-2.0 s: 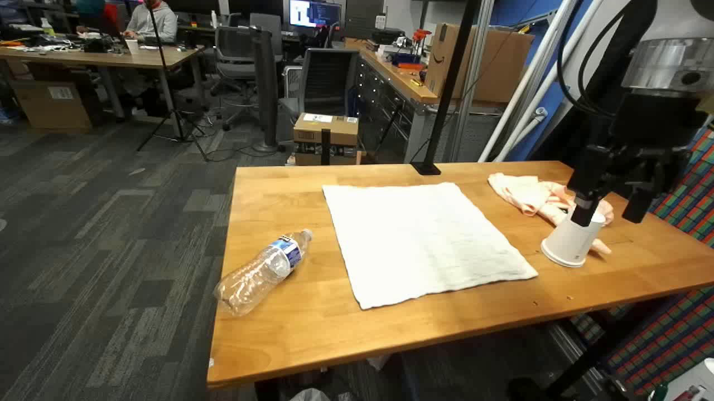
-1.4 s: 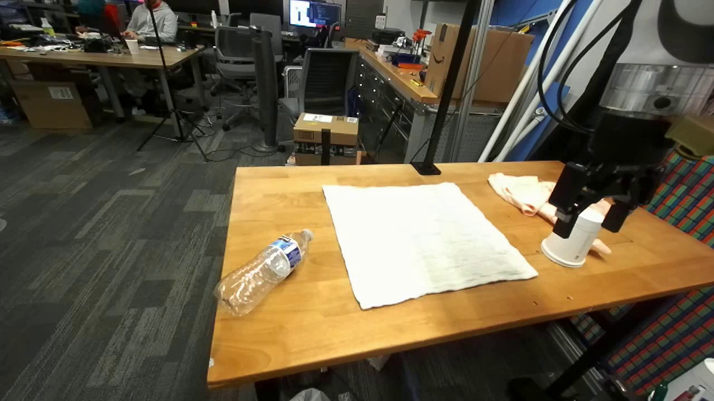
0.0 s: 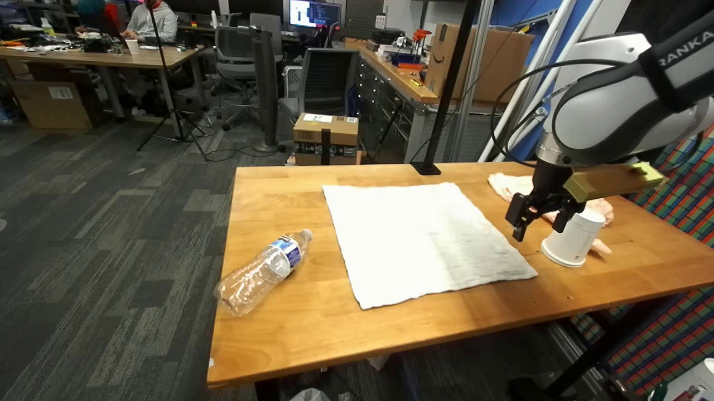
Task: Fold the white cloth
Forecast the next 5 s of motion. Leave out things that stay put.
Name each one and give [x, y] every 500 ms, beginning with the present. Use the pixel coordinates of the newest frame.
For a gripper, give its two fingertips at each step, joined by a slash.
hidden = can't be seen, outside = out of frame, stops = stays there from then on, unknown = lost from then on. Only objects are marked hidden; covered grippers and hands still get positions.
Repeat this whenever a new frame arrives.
white cloth: [416, 241] [416, 241] [416, 241] [418, 241] [422, 244] [426, 247] [420, 246] [404, 242] [392, 231] [385, 221] [384, 225]
gripper: [556, 230]/[519, 239] [544, 245]/[510, 248] [537, 260]/[502, 259] [537, 268]/[502, 267] [528, 277]/[512, 277] [530, 284]/[526, 284] [515, 245]/[511, 247] [447, 198]/[443, 200] [399, 183]/[394, 185] [379, 169]/[375, 170] [374, 175]/[358, 177]

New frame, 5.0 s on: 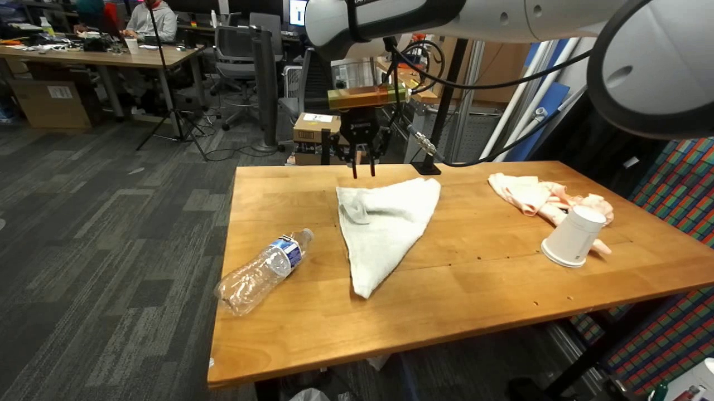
gripper: [374, 175]/[358, 177] [401, 165]/[366, 169] [433, 158]/[399, 160] [447, 163]/[415, 165] [451, 159]/[421, 162] [454, 183]/[424, 186] [453, 198]/[423, 201] [450, 205]/[432, 208] [437, 207]/[433, 207] [428, 189]/[424, 190] [419, 189]/[414, 190]

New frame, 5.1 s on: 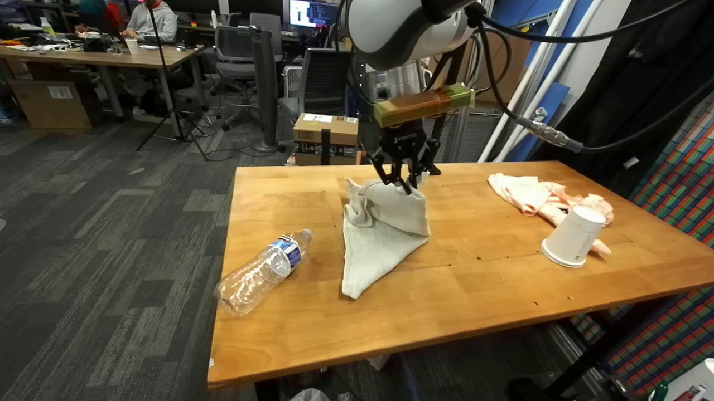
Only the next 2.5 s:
white cloth: [382, 231] [370, 253] [367, 259] stops
gripper: [415, 193]/[410, 194] [377, 239]/[371, 242] [380, 250]/[354, 263] [430, 246]/[378, 258] [490, 265]/[435, 261] [483, 268]/[428, 265]

